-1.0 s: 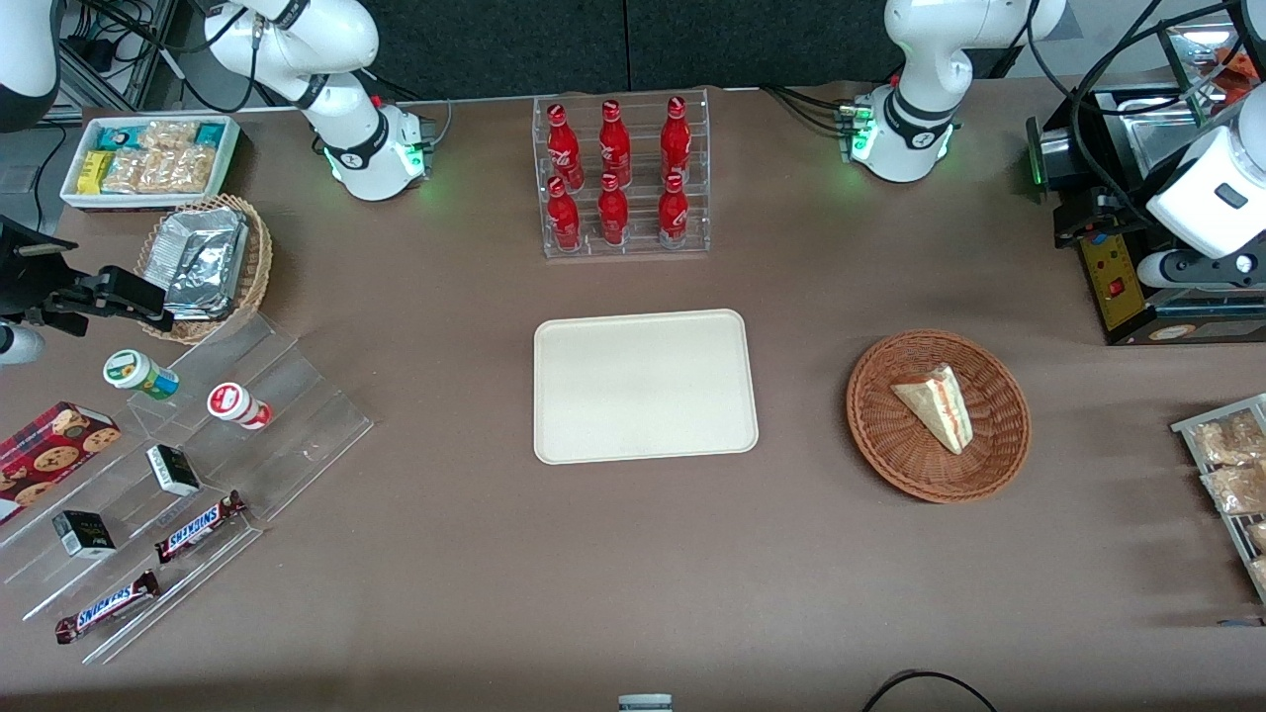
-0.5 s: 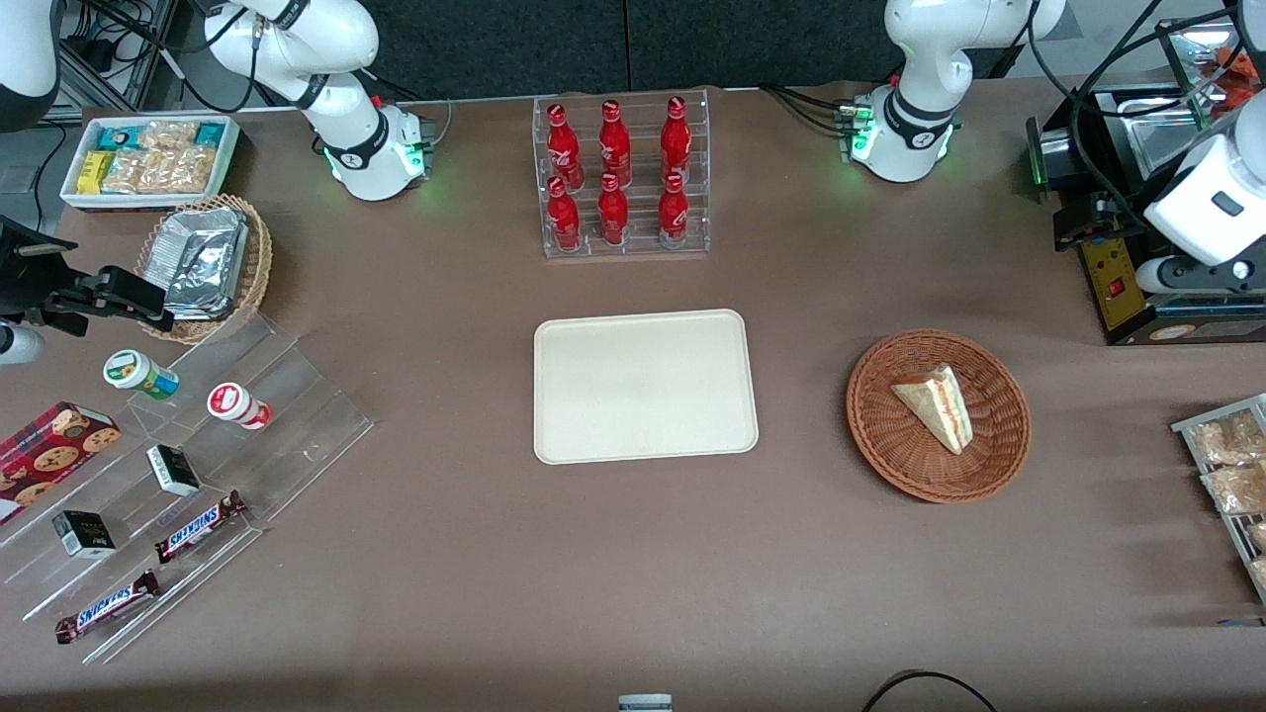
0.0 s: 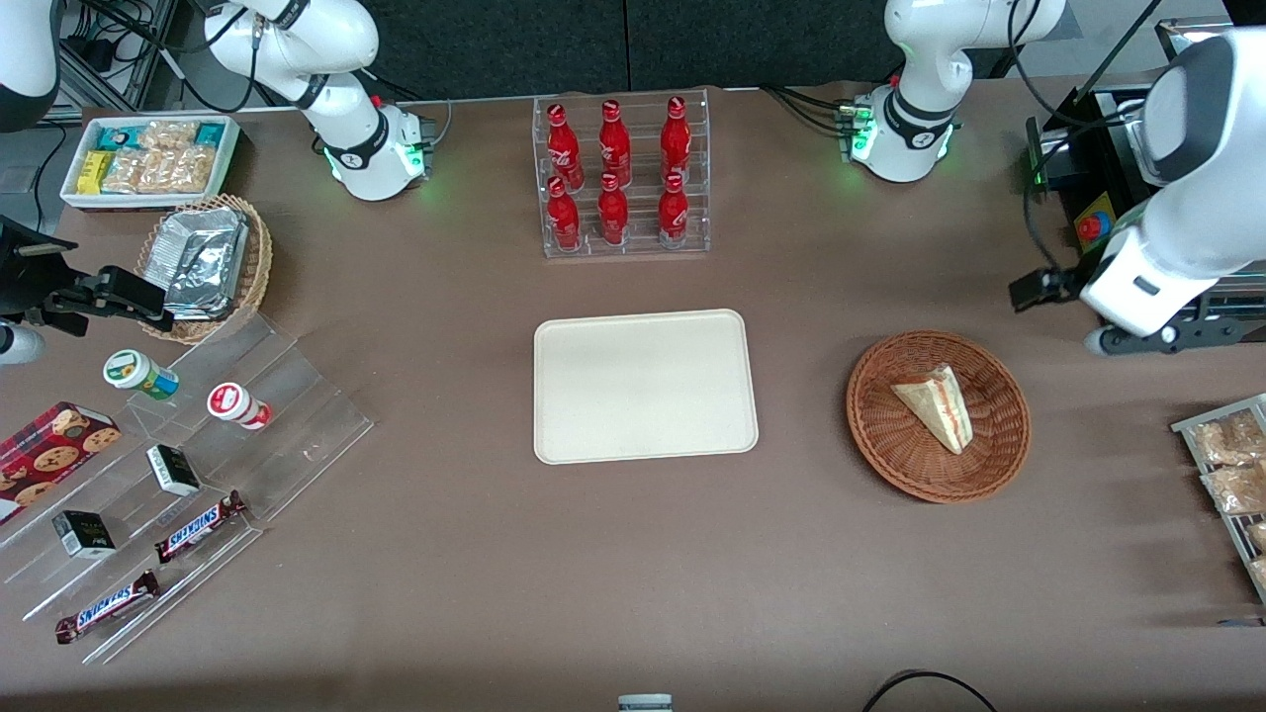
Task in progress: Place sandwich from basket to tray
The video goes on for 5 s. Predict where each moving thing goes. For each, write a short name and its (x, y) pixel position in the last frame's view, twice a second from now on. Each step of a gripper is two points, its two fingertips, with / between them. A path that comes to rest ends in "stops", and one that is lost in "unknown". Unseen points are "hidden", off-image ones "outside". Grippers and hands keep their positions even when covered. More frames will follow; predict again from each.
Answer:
triangular sandwich: (938, 405) (938, 405) (938, 405) (938, 405) (938, 405) (938, 406) (936, 408) (896, 394) (816, 371) (737, 354) (676, 351)
gripper: (1020, 305)/(1094, 297) (979, 353)/(1036, 329) (951, 379)/(996, 349) (935, 389)/(976, 359) (919, 401)/(960, 372) (913, 401)/(951, 373) (924, 396)/(937, 386) (916, 367)/(924, 362) (821, 335)/(830, 332) (728, 316)/(737, 313) (649, 311)/(657, 310)

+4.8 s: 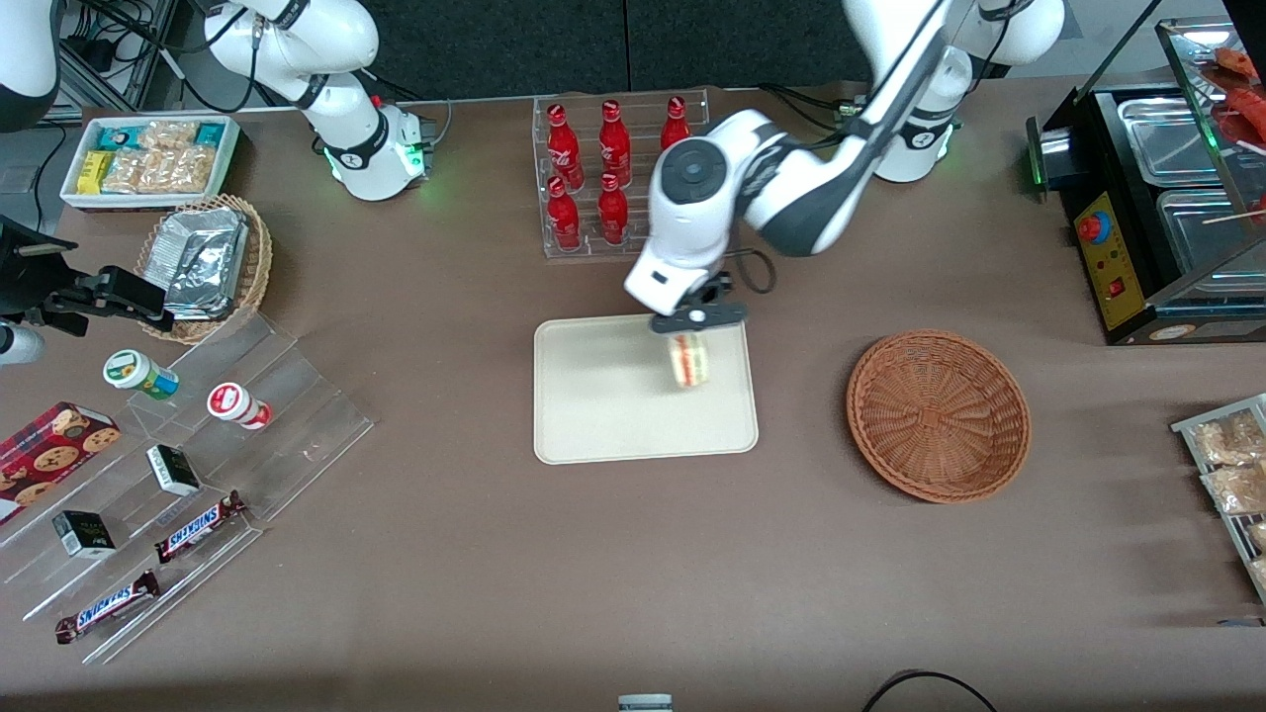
triangular sandwich: (686, 350) (663, 352) (643, 355) stops
gripper: (678, 314)/(687, 313) (639, 314)/(647, 313) (638, 329)/(646, 329) (637, 335)/(646, 335) (623, 338)/(658, 336) (650, 333)/(708, 324) (723, 320)/(786, 301) (806, 303)/(874, 284) (900, 297)/(972, 281) (1002, 280)/(1080, 272) (1074, 236)/(1158, 233)

